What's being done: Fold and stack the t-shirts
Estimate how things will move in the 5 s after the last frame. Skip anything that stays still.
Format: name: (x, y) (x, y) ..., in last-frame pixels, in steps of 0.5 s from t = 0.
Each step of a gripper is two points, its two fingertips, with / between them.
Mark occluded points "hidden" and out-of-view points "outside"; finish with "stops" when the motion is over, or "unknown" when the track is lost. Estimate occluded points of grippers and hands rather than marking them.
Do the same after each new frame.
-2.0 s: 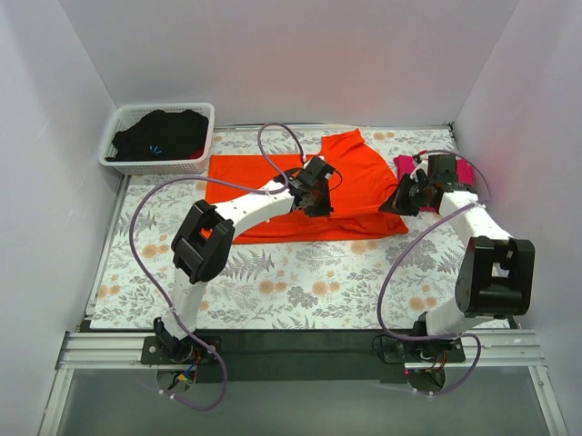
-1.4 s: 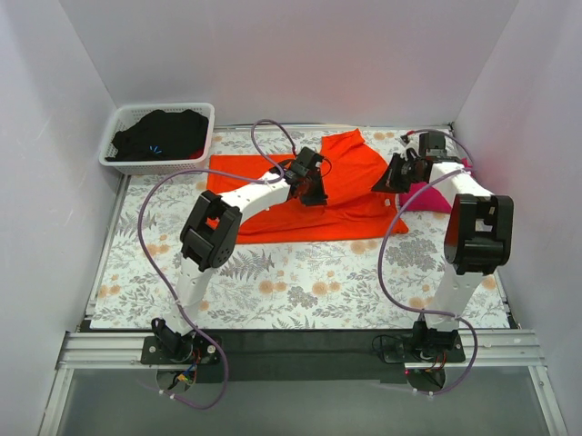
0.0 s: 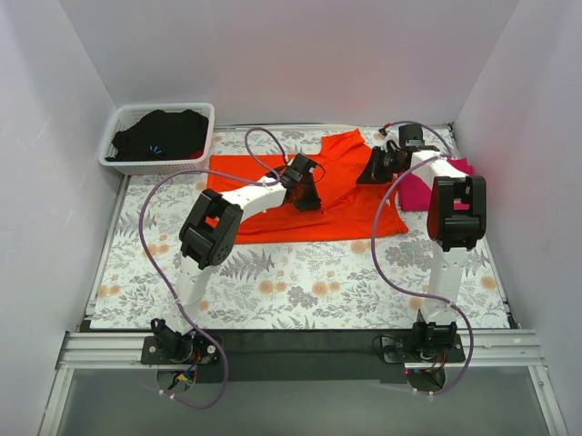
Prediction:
robot's left gripper: (319, 206)/(321, 203) (302, 203)/(316, 185) (251, 218)/(263, 197) (218, 236)/(228, 214) (211, 237)/(219, 215) (215, 233)/(222, 212) (221, 231)/(226, 210) (221, 225)/(226, 204) (223, 222)/(228, 201) (215, 217)/(220, 196) (201, 235)/(209, 212)
robot's right gripper: (358, 180)/(359, 180) (351, 172)/(361, 176) (334, 195)/(345, 200) (327, 188)/(338, 194) (317, 173)/(326, 178) (299, 213)/(308, 212) (280, 231)/(289, 229) (278, 229)/(286, 227) (286, 218)/(295, 217) (297, 207)/(307, 206) (364, 207)/(379, 211)

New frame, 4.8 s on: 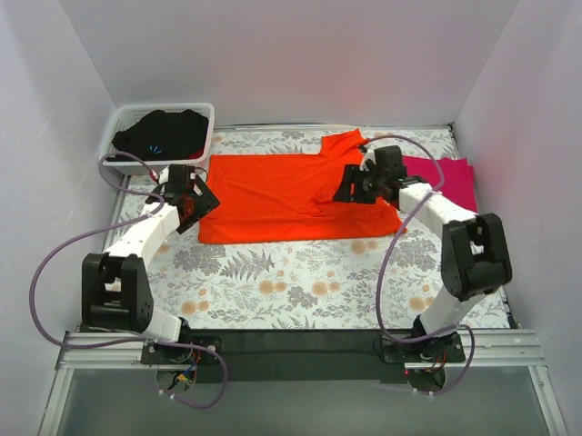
orange t-shirt: (306, 194) (306, 194) (306, 194) (306, 194) (306, 199) (304, 211) (304, 214) (303, 220) (303, 233) stops
robot's left gripper: (202, 224)/(209, 200) (206, 244)/(213, 225) (208, 239)/(210, 234) (207, 237)/(208, 235) (203, 238)/(203, 237) (190, 269)/(194, 256) (217, 242)/(225, 219) (222, 260)/(230, 242) (214, 282)/(220, 262) (207, 234)/(219, 211) (209, 200)/(222, 185)
robot's right gripper: (335, 197)/(348, 198) (396, 225)/(411, 232) (397, 232)/(408, 240) (402, 230)/(406, 233) (410, 237)/(410, 237) (410, 256)/(415, 260) (375, 223)/(387, 226) (359, 249)/(372, 250) (363, 273)/(377, 273) (368, 199)/(380, 198) (382, 189)/(390, 189)

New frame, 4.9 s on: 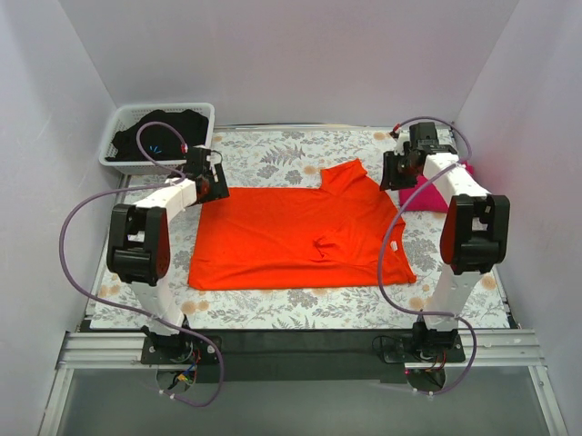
robot's left gripper: (208, 205)/(222, 190) (213, 198)/(225, 184) (211, 192)/(223, 179) (207, 189)/(219, 176) (210, 192)/(221, 181) (212, 193)/(220, 185) (214, 193)/(219, 188) (217, 190)/(217, 190) (212, 188)/(212, 188) (207, 193)/(207, 193) (204, 200)/(204, 200)
robot's right gripper: (381, 187)/(390, 187) (379, 184)/(386, 184) (377, 187)/(383, 187) (377, 190)/(383, 190) (378, 190)/(383, 189) (378, 190)/(383, 190) (379, 190)/(381, 190) (381, 188)/(381, 188) (384, 180)/(384, 180) (387, 190)/(387, 190) (390, 199)/(390, 199)

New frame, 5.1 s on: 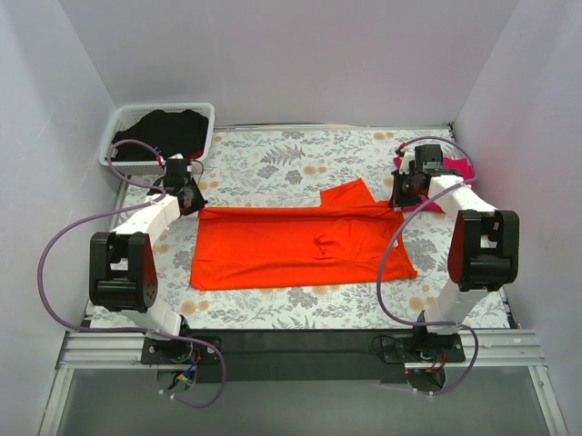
robot's left gripper: (204, 204)/(204, 204) (205, 224)/(205, 223) (199, 235)/(207, 214) (275, 201)/(290, 183) (312, 206)/(327, 193) (329, 206)/(335, 201) (335, 206)/(336, 206) (338, 217)/(338, 217) (324, 249)/(327, 247) (323, 254)/(328, 250) (289, 242)/(305, 227)
robot's right gripper: (391, 204)/(391, 204) (393, 221)/(393, 221) (387, 216)/(400, 218) (369, 193)/(380, 193) (365, 193)/(374, 194) (364, 196)/(369, 196) (365, 193)/(365, 193) (369, 199)/(369, 199) (366, 239)/(366, 239) (367, 247)/(367, 247) (367, 274)/(374, 276)

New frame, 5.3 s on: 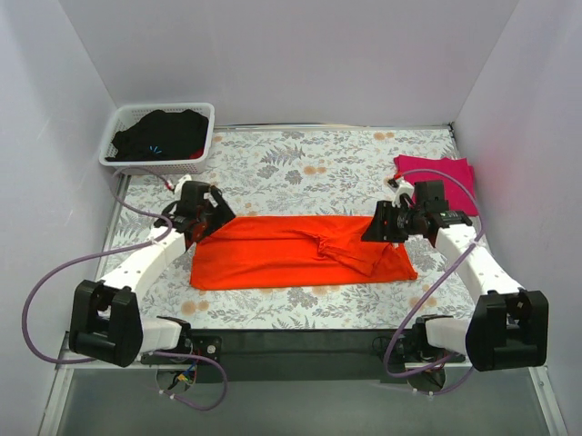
robot's left gripper: (221, 229)/(229, 208) (204, 236)/(210, 216) (204, 236)/(210, 216) (203, 239)/(209, 218) (207, 241)/(210, 224) (209, 240)/(210, 228) (203, 230)/(204, 229) (203, 237)/(203, 235) (191, 248)/(194, 228) (216, 235)/(220, 219) (206, 225)/(207, 212)
robot's right gripper: (362, 237)/(371, 238) (307, 222)/(316, 217) (293, 236)/(301, 229) (297, 253)/(302, 246) (297, 255)/(303, 248) (297, 255)/(302, 248) (297, 255)/(303, 249) (297, 255)/(303, 249) (300, 251)/(307, 243) (369, 216)/(378, 217) (383, 220)/(391, 223)

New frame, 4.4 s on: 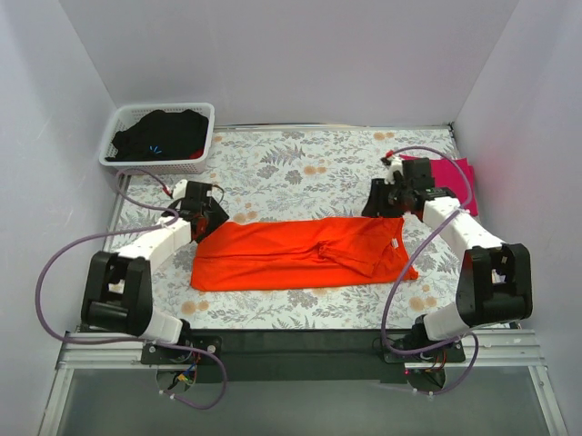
robot's left gripper: (214, 230)/(219, 214) (207, 226)/(209, 212) (205, 229)/(211, 205) (279, 227)/(299, 215) (311, 247)/(329, 243) (315, 248)/(332, 245) (318, 249)/(331, 247) (325, 249)/(326, 249) (320, 253)/(320, 253) (318, 254)/(318, 254) (319, 262)/(319, 262)
robot's right gripper: (362, 212)/(372, 212) (383, 221)/(391, 224) (377, 209)/(385, 211) (362, 246)/(370, 247) (357, 252)/(364, 253) (358, 255)/(362, 256) (360, 252)/(360, 252) (361, 249)/(361, 249) (357, 251)/(357, 251) (349, 259)/(349, 259) (359, 249)/(359, 249)

